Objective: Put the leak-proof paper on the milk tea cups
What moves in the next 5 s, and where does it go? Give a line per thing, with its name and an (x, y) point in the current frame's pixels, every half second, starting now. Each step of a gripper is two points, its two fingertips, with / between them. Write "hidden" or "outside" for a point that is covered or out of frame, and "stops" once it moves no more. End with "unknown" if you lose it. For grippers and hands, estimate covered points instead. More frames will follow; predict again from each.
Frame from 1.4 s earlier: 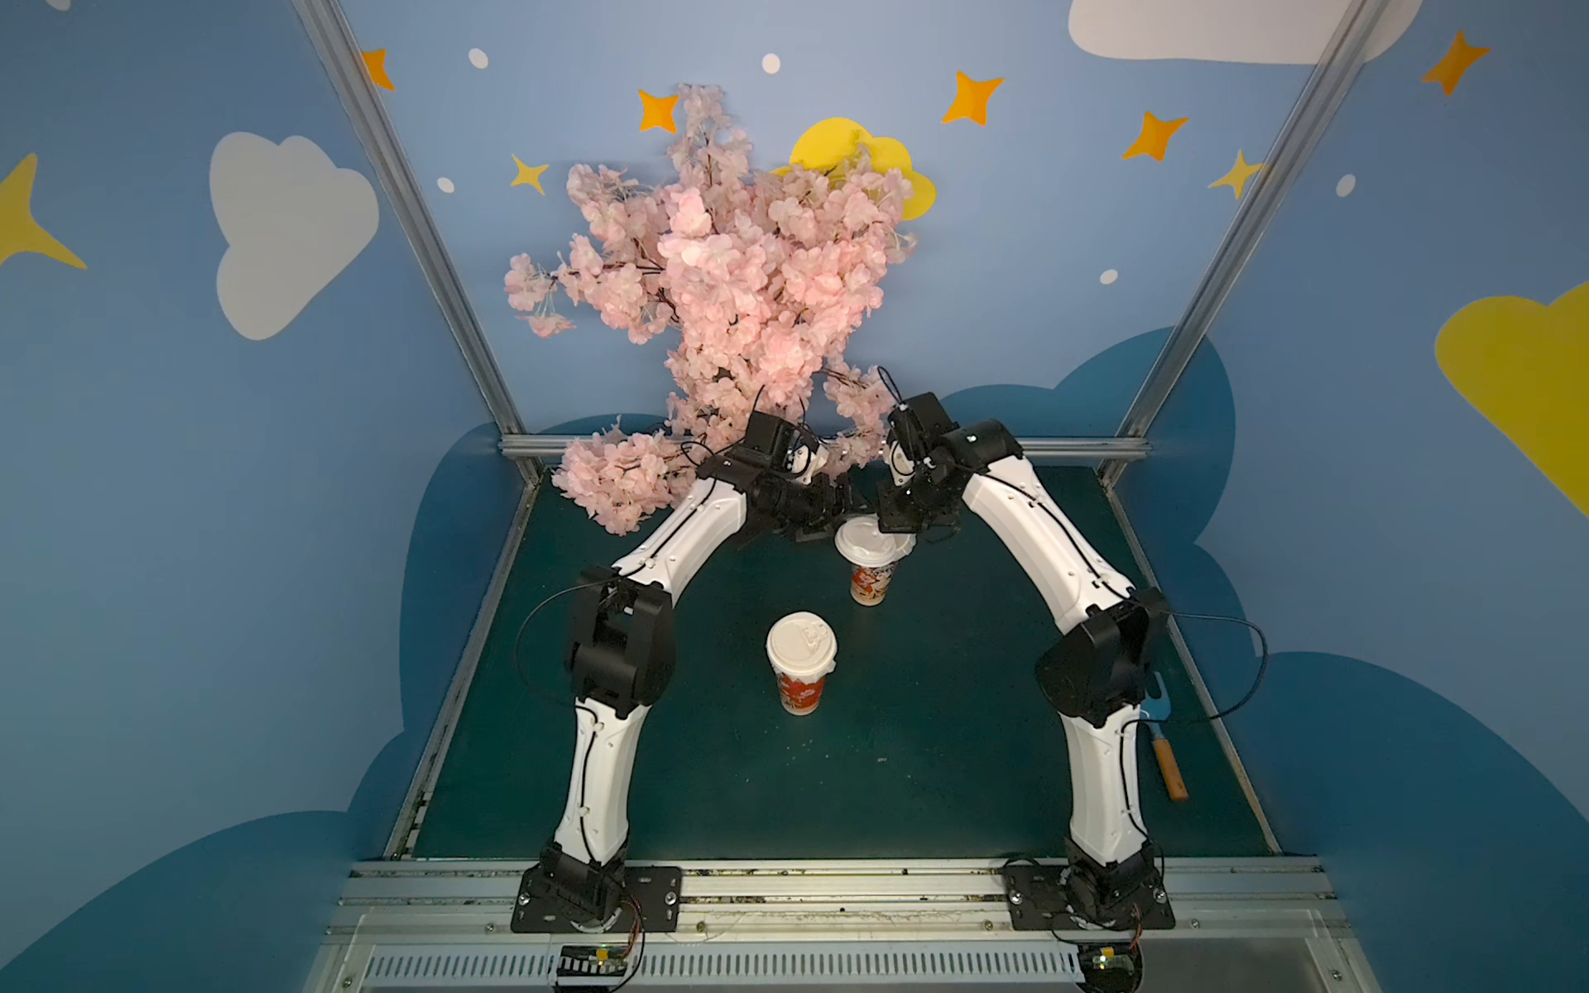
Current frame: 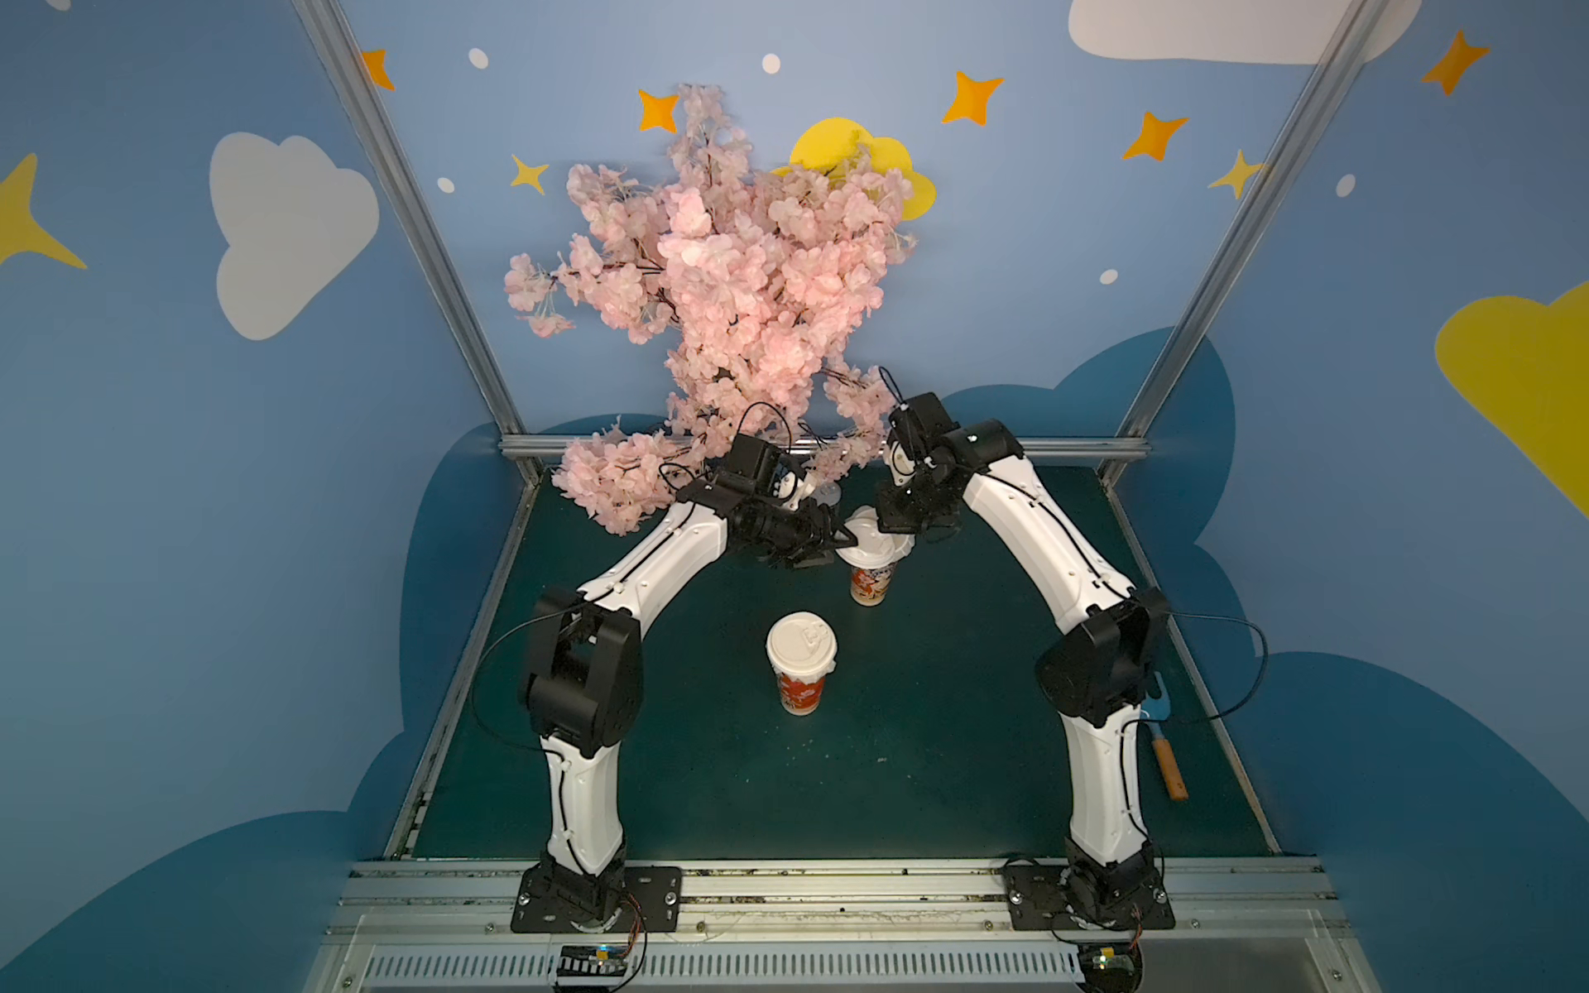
white cup lid: (871, 529) (870, 530) (868, 531) (866, 530) (867, 526) (869, 522) (869, 517) (871, 510) (877, 501) stops
left gripper: (857, 541)/(842, 544) (855, 539)/(842, 542) (853, 538)/(842, 540) (853, 534)/(843, 537) (860, 525)/(850, 527) (865, 515)/(855, 521) (867, 509)/(858, 517) (872, 498)/(864, 506) (881, 495)/(873, 502) (892, 496)/(884, 504) (891, 499)/(886, 504)
right gripper: (884, 529)/(894, 534) (884, 529)/(894, 534) (884, 529)/(894, 534) (884, 528)/(894, 533) (887, 523)/(897, 530) (887, 516)/(898, 524) (887, 505)/(898, 517) (904, 488)/(906, 510) (899, 470)/(905, 498) (878, 451)/(898, 484) (869, 464)/(894, 489)

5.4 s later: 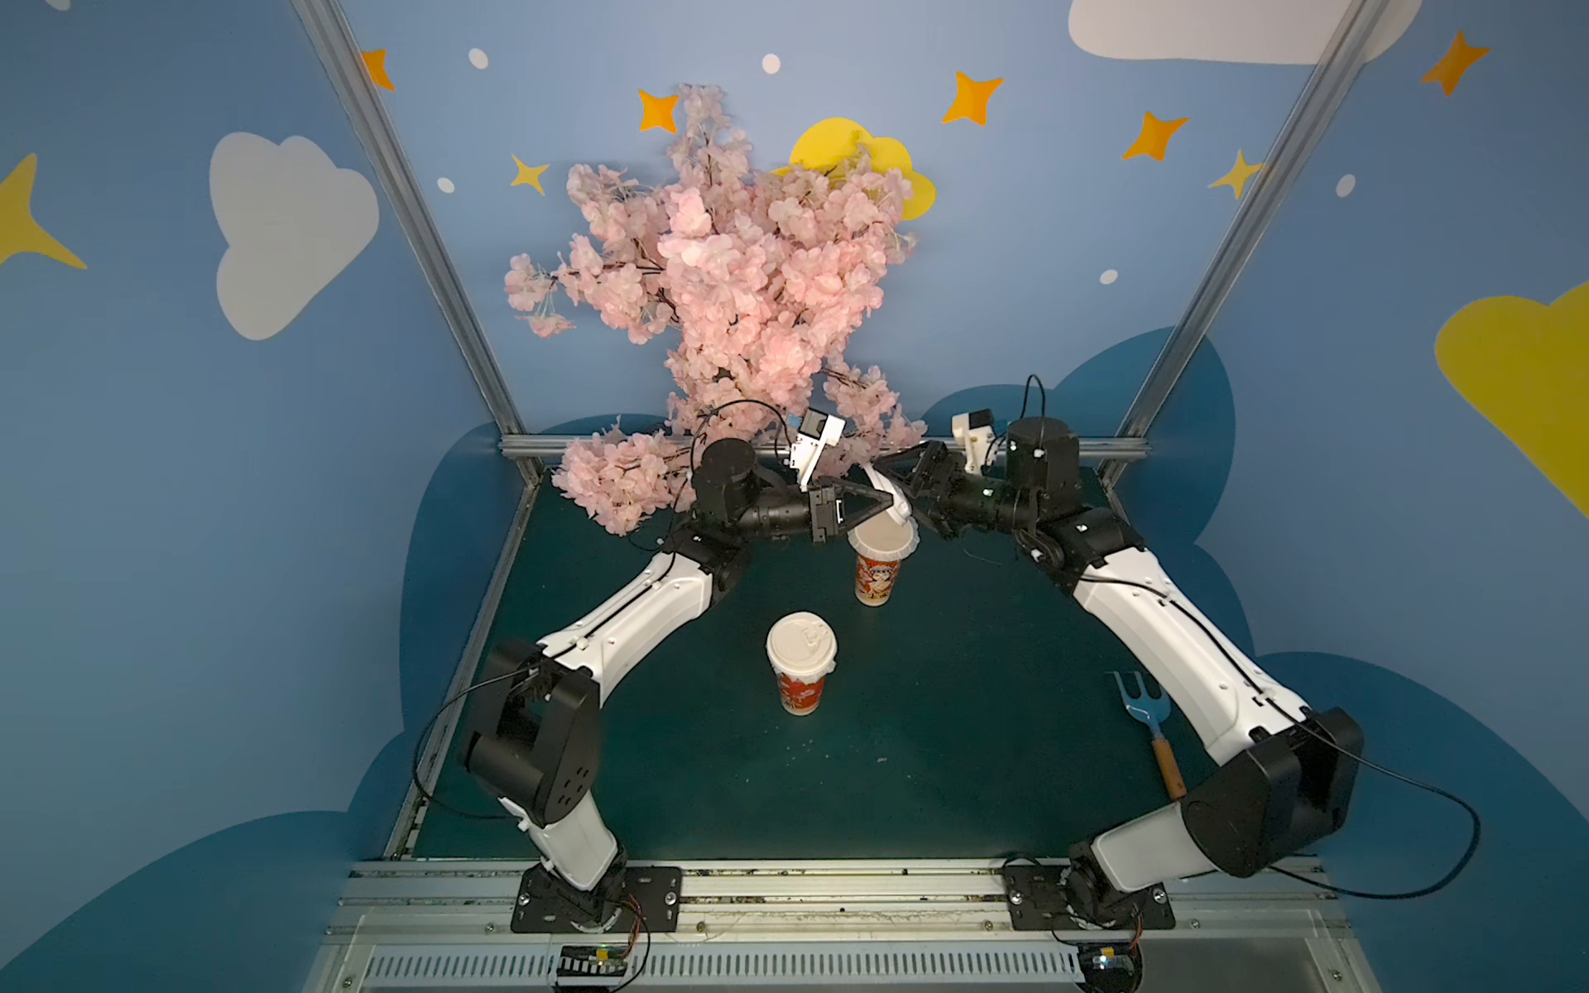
white cup lid: (884, 492) (884, 492) (891, 492) (895, 496) (881, 527) stops
left gripper: (894, 499)/(886, 504) (894, 499)/(886, 504) (889, 499)/(896, 509) (862, 479)/(856, 490) (842, 470)/(834, 482) stops
right gripper: (871, 464)/(889, 484) (874, 464)/(884, 477) (876, 462)/(884, 474) (877, 475)/(885, 488) (859, 517)/(869, 535) stops

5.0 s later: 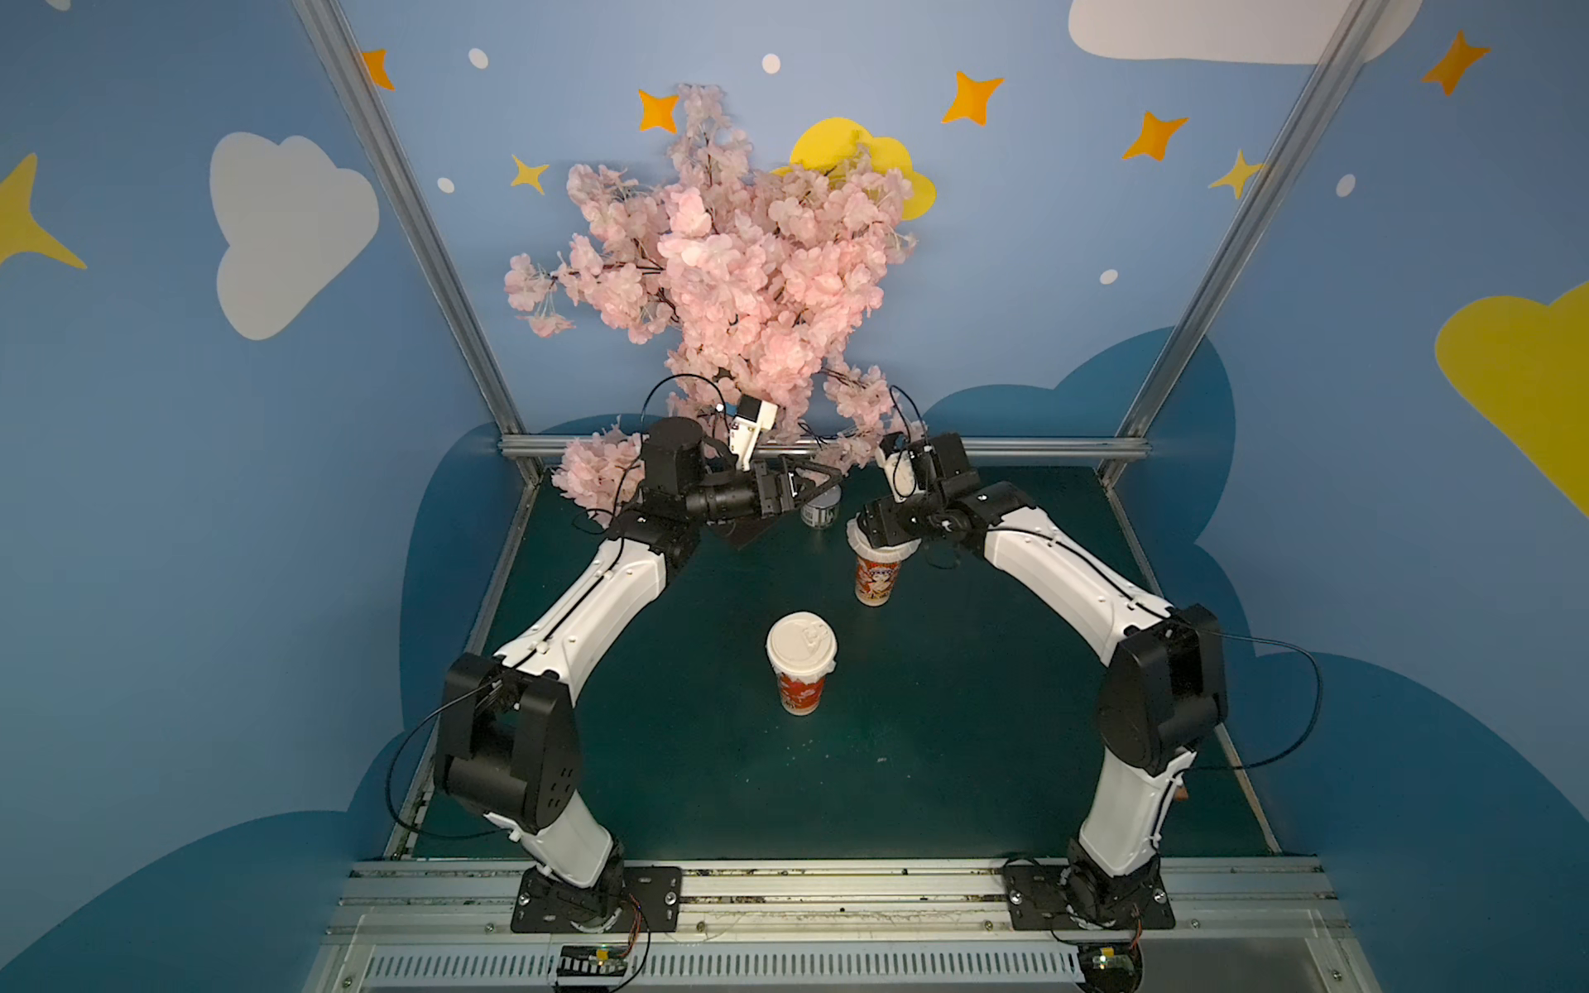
left gripper: (842, 472)/(834, 482) (842, 472)/(834, 482) (842, 472)/(834, 482) (842, 472)/(834, 482) (842, 472)/(834, 482) (842, 472)/(835, 482) (844, 472)/(837, 482) (856, 485)/(845, 496) (871, 502)/(855, 514) (881, 509)/(864, 521) (879, 511)/(864, 524)
right gripper: (857, 516)/(869, 536) (859, 524)/(871, 546) (859, 521)/(871, 544) (859, 521)/(871, 544) (859, 521)/(871, 544) (859, 520)/(871, 543) (860, 514)/(871, 536) (877, 514)/(889, 533) (896, 517)/(910, 532) stops

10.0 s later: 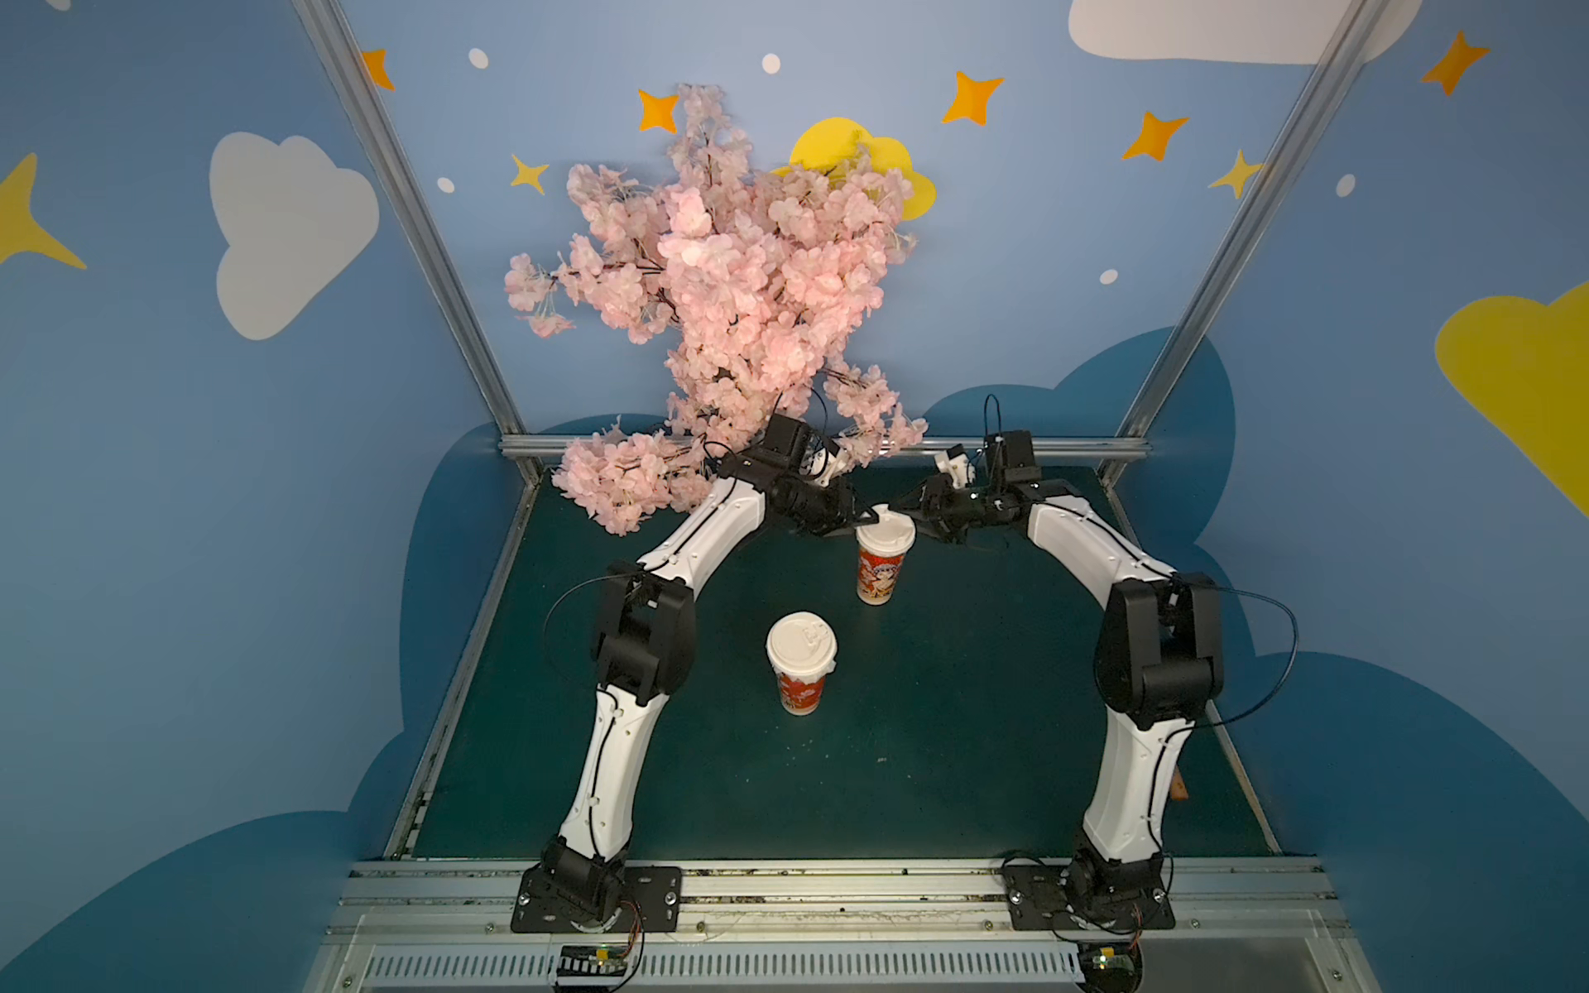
left gripper: (879, 519)/(864, 531) (879, 519)/(864, 531) (879, 519)/(864, 531) (881, 519)/(865, 531) (883, 519)/(866, 531) (881, 511)/(864, 526) (876, 509)/(859, 524) (881, 514)/(864, 529) (887, 516)/(868, 531) (884, 508)/(863, 524) (828, 521)/(813, 544)
right gripper: (889, 506)/(914, 526) (889, 506)/(914, 526) (904, 509)/(925, 528) (903, 514)/(923, 533) (899, 521)/(918, 538) (896, 524)/(916, 541) (896, 524)/(916, 541) (896, 524)/(916, 541) (894, 520)/(918, 541) (899, 514)/(926, 539) (934, 534)/(949, 556)

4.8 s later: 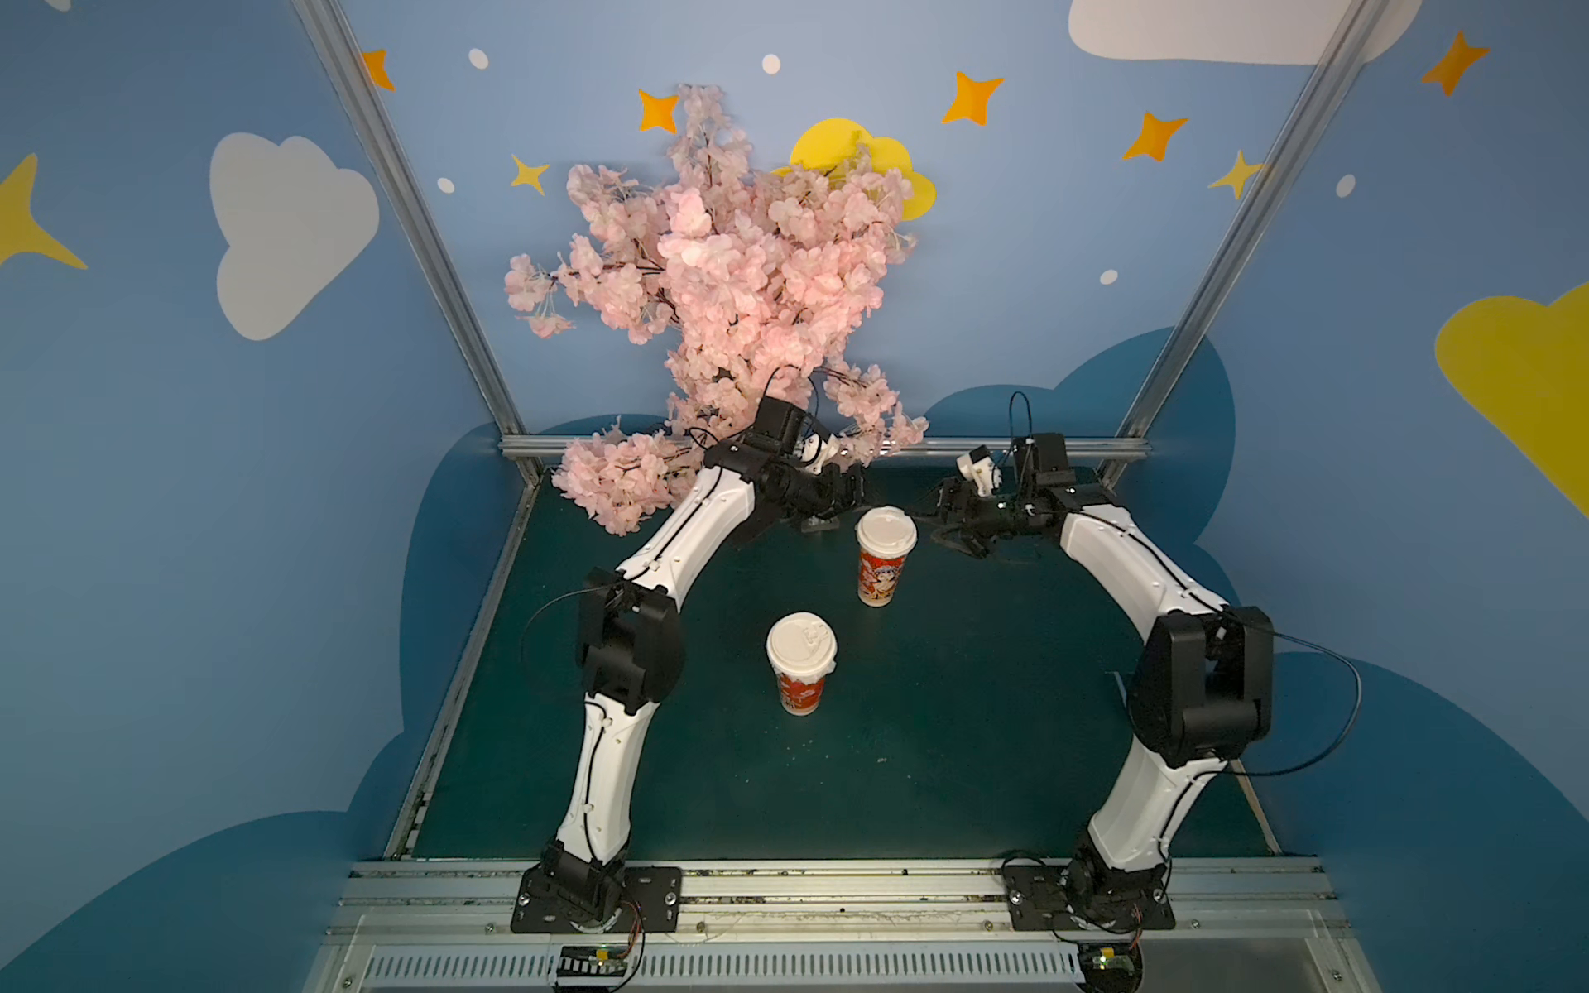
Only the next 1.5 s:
left gripper: (866, 489)/(849, 509) (770, 569)/(759, 596) (689, 632)/(684, 663) (673, 628)/(668, 653)
right gripper: (916, 514)/(936, 534) (960, 564)/(968, 590) (997, 607)/(995, 639) (1006, 626)/(1006, 653)

